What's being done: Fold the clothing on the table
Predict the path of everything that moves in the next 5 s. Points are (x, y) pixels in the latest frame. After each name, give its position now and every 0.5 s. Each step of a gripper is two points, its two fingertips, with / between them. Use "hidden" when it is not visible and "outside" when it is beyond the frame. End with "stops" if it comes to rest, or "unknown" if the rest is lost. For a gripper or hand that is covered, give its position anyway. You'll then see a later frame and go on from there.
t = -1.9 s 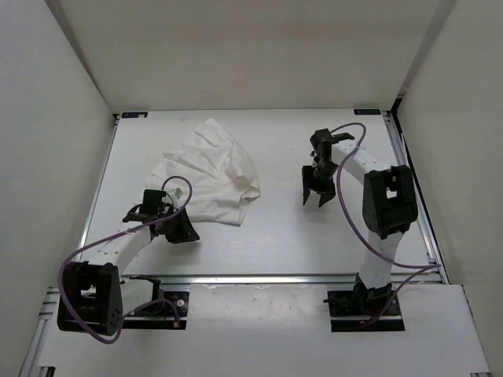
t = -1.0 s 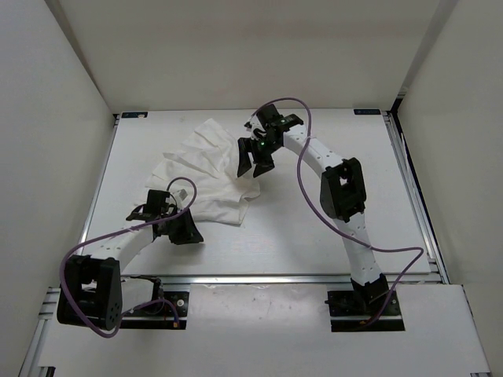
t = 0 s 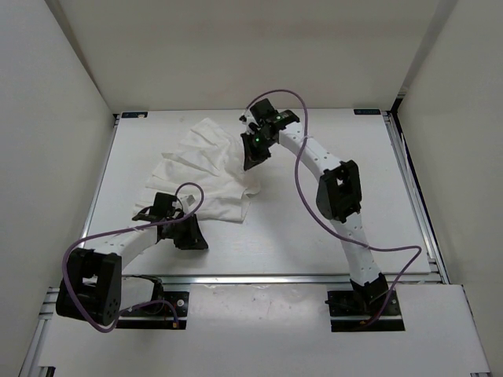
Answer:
white pleated skirt: (205, 176) (243, 202) stops
robot's right gripper: (245, 169)/(245, 169) (307, 187)/(319, 191) (292, 193)/(305, 192) (295, 203)/(305, 200) (298, 207)/(305, 205) (296, 197)/(304, 194) (301, 213)/(306, 212) (298, 216)/(306, 214) (302, 213)/(308, 212) (303, 211)/(309, 210) (305, 214)/(306, 214)

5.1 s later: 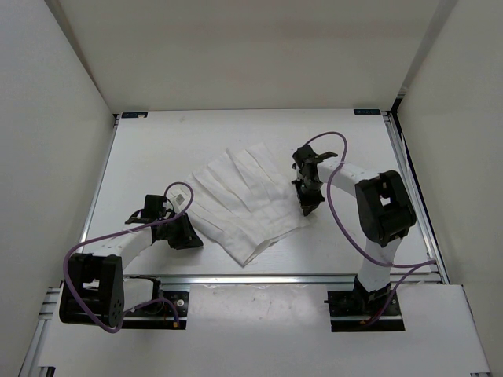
white pleated skirt: (246, 203) (246, 202) (245, 198) (245, 199) (245, 199) (245, 198) (256, 190) (279, 174) (281, 161) (237, 152) (235, 169)
robot's right gripper: (305, 214)/(305, 214) (306, 210)/(306, 210) (300, 197)/(308, 195) (302, 203)/(310, 200) (303, 204)/(309, 202) (305, 203)/(305, 203) (304, 192)/(304, 192) (300, 132)/(300, 132) (291, 123)/(291, 123) (222, 140)/(222, 140) (295, 154)/(295, 154)

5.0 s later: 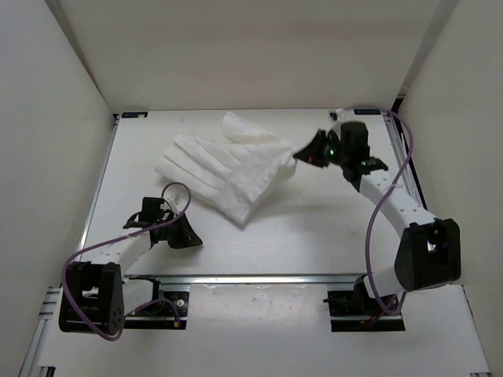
white pleated skirt: (229, 167) (267, 188) (268, 189) (263, 191) (259, 193) (265, 196) (270, 199) (269, 198) (271, 190) (272, 178) (272, 177)
robot's left gripper: (200, 242)/(201, 242) (210, 231)/(212, 229) (230, 220)/(233, 217) (220, 220)/(222, 217) (222, 230)/(224, 228) (230, 234)/(233, 232) (217, 225)/(221, 223) (212, 241)/(214, 241) (228, 234)/(231, 234) (216, 207)/(220, 207) (204, 213)/(213, 213)
robot's right gripper: (295, 155)/(295, 155) (334, 198)/(334, 198) (299, 215)/(299, 215) (301, 228)/(301, 228) (300, 229)/(300, 229) (308, 232)/(308, 232) (318, 248)/(318, 248) (316, 246)/(316, 246) (309, 243)/(309, 243) (297, 231)/(297, 231) (298, 228)/(298, 228)

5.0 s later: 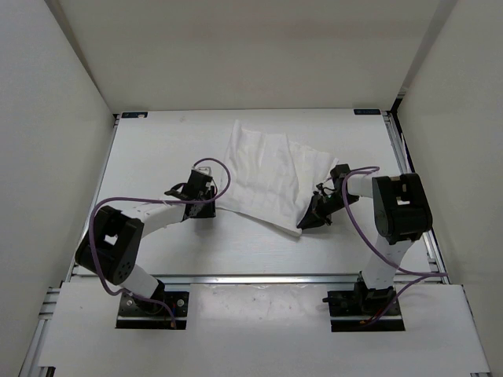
white pleated skirt: (272, 177) (271, 177) (265, 174) (259, 171) (253, 168) (250, 166) (250, 169) (258, 175) (264, 177) stops
robot's left gripper: (204, 213)/(213, 213) (205, 208)/(215, 206) (207, 206)/(216, 204) (236, 210)/(246, 212) (250, 214)/(260, 217) (258, 220)/(258, 220) (255, 218)/(255, 218) (235, 205)/(235, 205) (220, 202)/(220, 202) (218, 204)/(218, 204) (225, 205)/(226, 205)
robot's right gripper: (298, 228)/(298, 228) (297, 229)/(297, 229) (299, 230)/(299, 230) (282, 220)/(282, 220) (273, 214)/(273, 214) (270, 210)/(270, 210) (269, 215)/(269, 215) (281, 219)/(281, 219) (295, 224)/(295, 224) (299, 222)/(299, 222) (298, 215)/(298, 215)

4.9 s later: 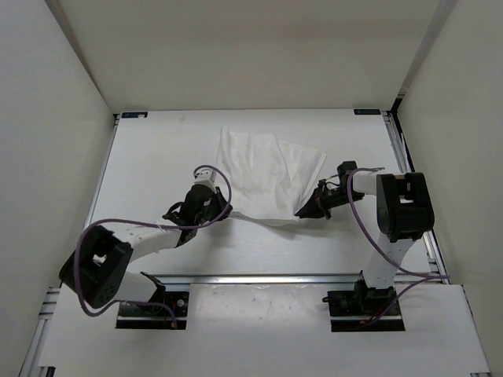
white pleated skirt: (265, 176) (264, 175) (264, 175) (264, 175) (265, 174) (267, 173) (268, 172) (264, 168) (258, 165) (256, 183) (254, 201)
robot's left gripper: (230, 206)/(231, 206) (204, 201)/(215, 197) (203, 205)/(211, 200) (219, 210)/(225, 205) (222, 212)/(227, 206) (215, 205)/(219, 199) (224, 204)/(227, 201) (216, 197)/(216, 197) (217, 151)/(217, 151) (210, 169)/(210, 169) (201, 169)/(201, 169)
robot's right gripper: (296, 216)/(296, 216) (300, 215)/(300, 215) (302, 213)/(302, 213) (302, 214)/(302, 214) (301, 212)/(301, 212) (304, 210)/(304, 210) (304, 208)/(304, 208) (307, 207)/(307, 207) (311, 155)/(311, 155) (309, 165)/(309, 165) (326, 172)/(326, 172)

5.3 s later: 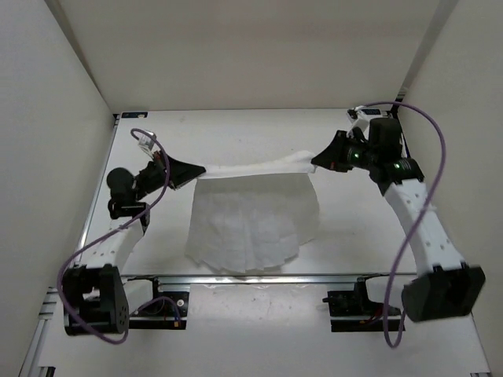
white pleated skirt: (253, 212) (254, 159) (256, 162) (258, 212) (260, 211) (261, 209) (256, 198) (246, 177) (238, 162) (239, 165) (240, 190)
robot's left gripper: (204, 168)/(204, 168) (206, 102)/(206, 102) (214, 206)/(214, 206) (212, 206)/(212, 206) (204, 205)/(204, 205) (210, 215)/(210, 215) (211, 192)/(211, 192) (207, 169)/(207, 169) (195, 158)/(195, 158) (201, 168)/(201, 168) (200, 186)/(200, 186)
robot's right gripper: (314, 159)/(314, 159) (315, 91)/(315, 91) (313, 216)/(313, 216) (313, 231)/(313, 231) (301, 190)/(301, 190) (307, 233)/(307, 233) (310, 207)/(310, 207) (305, 155)/(307, 160) (286, 131)/(287, 133) (281, 168)/(281, 168) (287, 212)/(287, 212)

